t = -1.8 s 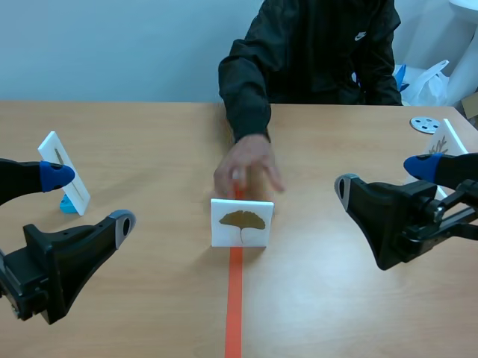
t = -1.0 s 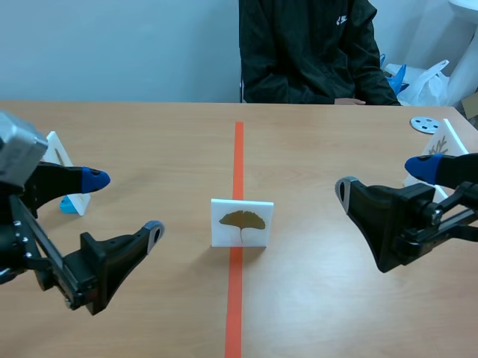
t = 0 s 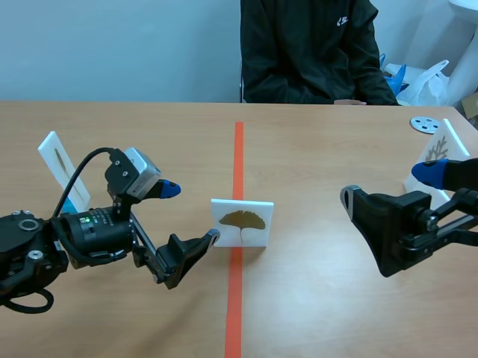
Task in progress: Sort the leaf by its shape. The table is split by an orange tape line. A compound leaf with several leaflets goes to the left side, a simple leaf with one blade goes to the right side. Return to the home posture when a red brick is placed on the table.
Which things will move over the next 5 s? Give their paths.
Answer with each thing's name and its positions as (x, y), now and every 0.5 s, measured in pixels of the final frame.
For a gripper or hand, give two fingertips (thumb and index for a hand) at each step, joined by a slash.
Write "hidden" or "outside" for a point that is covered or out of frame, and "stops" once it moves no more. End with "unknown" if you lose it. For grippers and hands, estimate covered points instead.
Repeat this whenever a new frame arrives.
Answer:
white card with fan-shaped ginkgo leaf: (241, 223) (241, 223) (241, 223) (243, 225) (247, 233) (187, 218) (127, 203) (76, 195) (64, 216) (62, 223) (64, 223)
hand on the left: (356, 101)/(362, 105) (356, 101)/(362, 105) (356, 101)/(362, 105) (356, 101)/(362, 105) (356, 101)/(362, 105) (356, 101)/(362, 105) (356, 101)/(362, 105) (356, 101)/(362, 105) (358, 101)/(364, 105) (366, 102)/(372, 105) (366, 102)/(372, 106)
hand on the right: outside outside outside outside outside outside outside outside (411, 102)/(423, 107) (394, 83)/(402, 87) outside
robot's left gripper: (182, 195)/(217, 232) (218, 198)/(250, 238) (226, 211)/(255, 249) (236, 225)/(242, 232) (242, 231)/(242, 233) (202, 189)/(203, 190) (117, 195)/(119, 195) (74, 204)/(75, 203) (65, 215)/(66, 214) (63, 224)/(65, 224) (52, 219)/(77, 215)
robot's right gripper: (349, 191)/(415, 171) (351, 193)/(418, 172) (351, 193)/(418, 172) (351, 193)/(418, 172) (351, 192)/(418, 172) (369, 182)/(438, 163) (383, 177)/(453, 158) stops

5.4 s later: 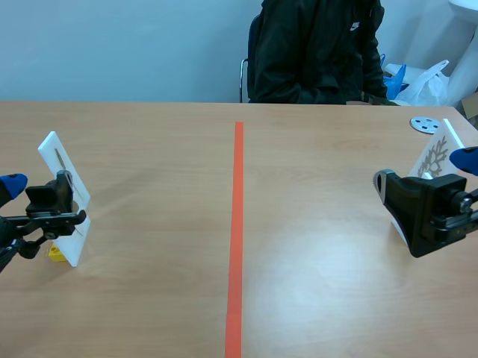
small white card with round leaf: hidden (416, 64) (342, 64) (294, 97) (248, 181) (237, 229) (235, 241) stops
hand on the left: (366, 103)/(371, 106) (373, 89)/(380, 98) (338, 66)/(345, 74) (290, 92)/(283, 107) (260, 177)/(230, 188) (259, 224)/(225, 223) (273, 179)/(243, 186) (360, 100)/(366, 103) (357, 101)/(363, 104) stops
hand on the right: outside (423, 55)/(427, 61) (349, 60)/(351, 66) outside outside outside outside outside outside outside outside
robot's left gripper: (28, 178)/(63, 174) (77, 149)/(140, 175) (86, 172)/(147, 201) (84, 177)/(148, 200) (82, 189)/(144, 211) (83, 189)/(144, 211) (98, 196)/(156, 228) (122, 230)/(172, 259) (158, 233)/(203, 263) (170, 240)/(212, 269) (202, 236)/(239, 272)
robot's right gripper: (382, 175)/(453, 157) (382, 175)/(453, 157) (378, 183)/(447, 162) stops

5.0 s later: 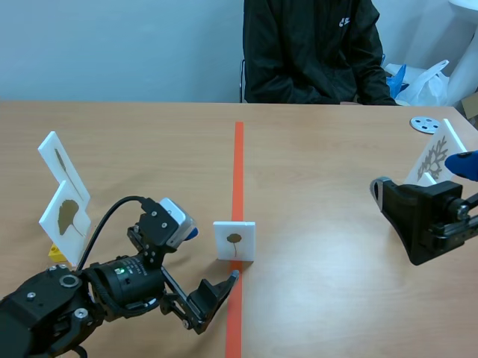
small white card with round leaf: (235, 241) (235, 241) (236, 241) (243, 249) (250, 237) (191, 239) (105, 240) (69, 248) (61, 264) (57, 272) (57, 272)
robot's left gripper: (202, 236)/(239, 272) (219, 234)/(250, 273) (235, 244)/(257, 273) (242, 253)/(248, 261) (249, 255)/(250, 256) (200, 232)/(202, 233) (99, 240)/(101, 240) (75, 265)/(77, 266) (65, 276)/(66, 276) (52, 277)/(76, 275) (0, 215)/(53, 208)

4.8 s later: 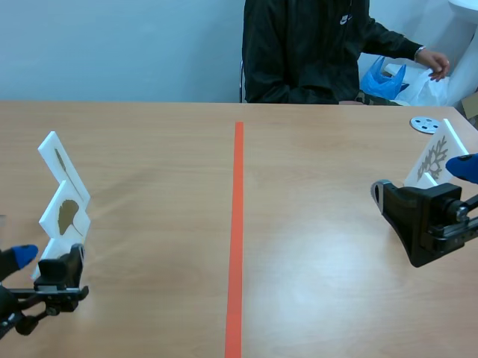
red and green toy brick flower: hidden hidden hidden (369, 69) (323, 77) (274, 113) (219, 208) (234, 230) (241, 238) stops
hand on the left: (356, 102)/(362, 105) (357, 103)/(363, 106) (361, 97)/(365, 102) (361, 73)/(361, 86) (318, 70)/(317, 89) (281, 111)/(269, 134) (241, 205)/(199, 232) (251, 228)/(190, 255) (255, 237)/(184, 265) (263, 217)/(205, 245) (309, 134)/(294, 154)
hand on the right: (431, 75)/(437, 80) (363, 79)/(368, 82) outside (365, 63)/(375, 73) (328, 63)/(328, 87) (331, 32)/(320, 75) outside outside outside outside outside
robot's left gripper: (34, 245)/(74, 243) (16, 163)/(87, 168) (66, 167)/(134, 193) (79, 186)/(151, 208) (80, 197)/(151, 219) stops
robot's right gripper: (380, 186)/(449, 165) (380, 186)/(449, 165) (387, 182)/(458, 163) (390, 192)/(460, 172) stops

